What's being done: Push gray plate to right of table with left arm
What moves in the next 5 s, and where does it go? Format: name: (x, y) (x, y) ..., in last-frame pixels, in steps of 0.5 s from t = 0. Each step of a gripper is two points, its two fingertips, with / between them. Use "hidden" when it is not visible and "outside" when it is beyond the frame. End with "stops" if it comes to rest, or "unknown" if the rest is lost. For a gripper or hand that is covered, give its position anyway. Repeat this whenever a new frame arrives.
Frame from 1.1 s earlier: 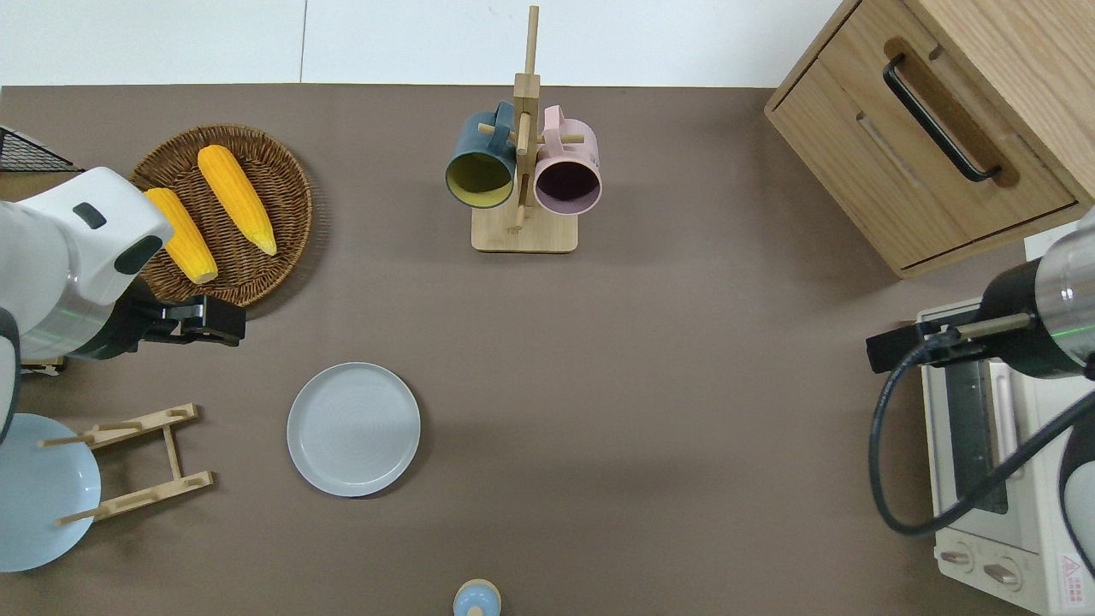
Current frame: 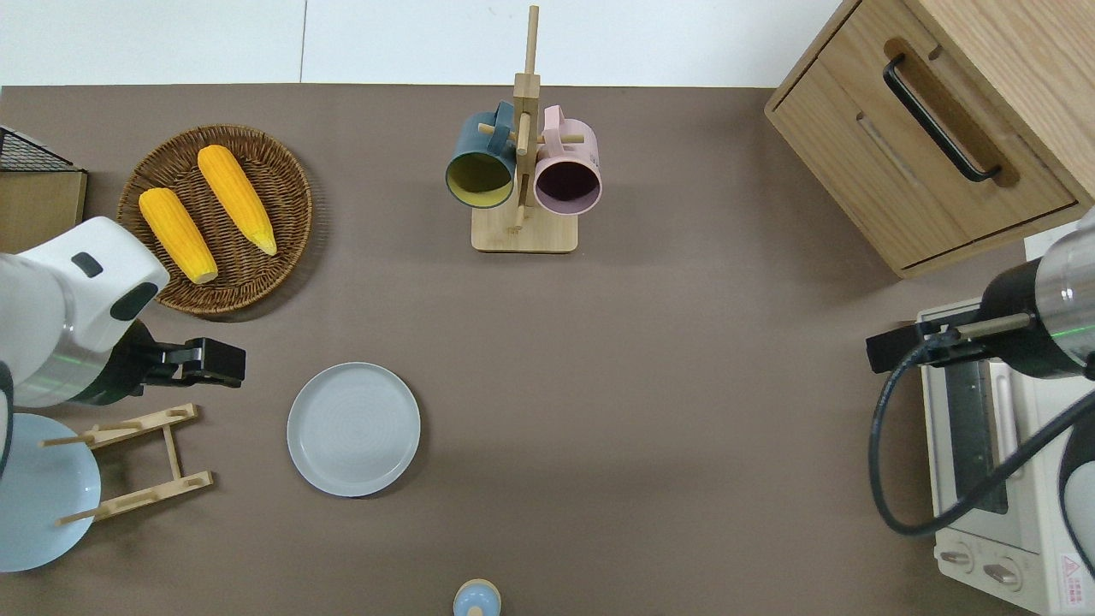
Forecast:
gray plate: (354, 429) (354, 429) (354, 429) (354, 429) (354, 429) (364, 427) (368, 424) (368, 424) (368, 423) (401, 408) (485, 398)
robot's left gripper: (235, 377)/(144, 385) (267, 432)/(185, 443) (303, 441)/(233, 454) (320, 435)/(254, 449) (333, 426)/(273, 438) (321, 428)/(296, 434) (310, 429)/(306, 430) (310, 429)/(307, 429) (310, 429)/(308, 430) (346, 429)/(344, 430) (434, 427)/(432, 429)

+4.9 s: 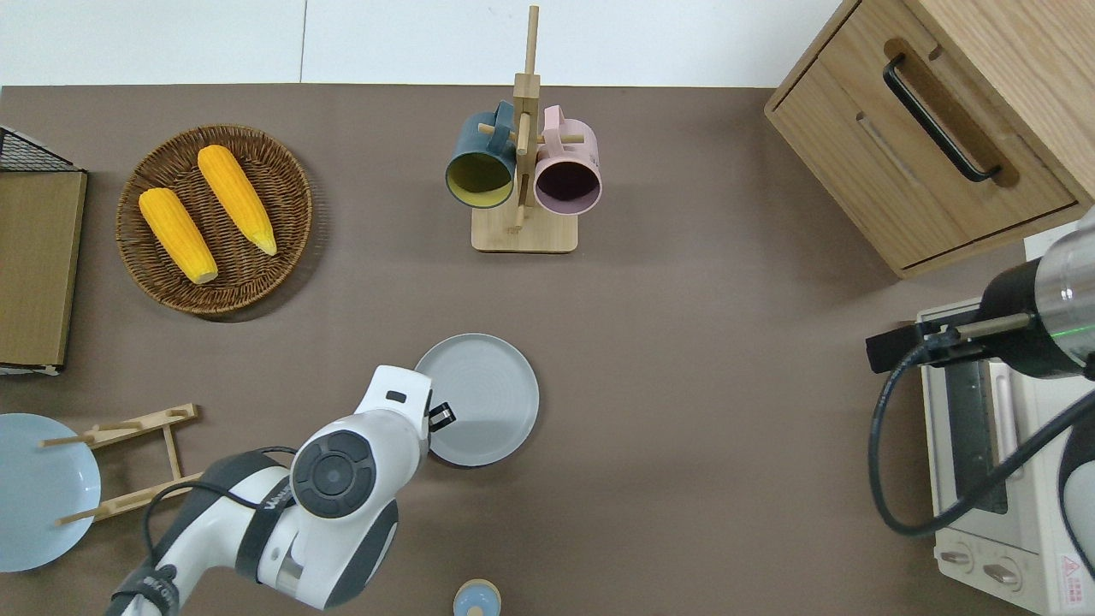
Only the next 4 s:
gray plate: (474, 399) (557, 392) (604, 392) stops
robot's left gripper: (422, 428)/(420, 429) (504, 428)/(502, 430) (558, 430)/(555, 432) (574, 424)/(547, 445) (576, 413)/(526, 448) (504, 402)/(440, 430) (378, 401)/(297, 418) (269, 383)/(180, 395) (212, 367)/(119, 377)

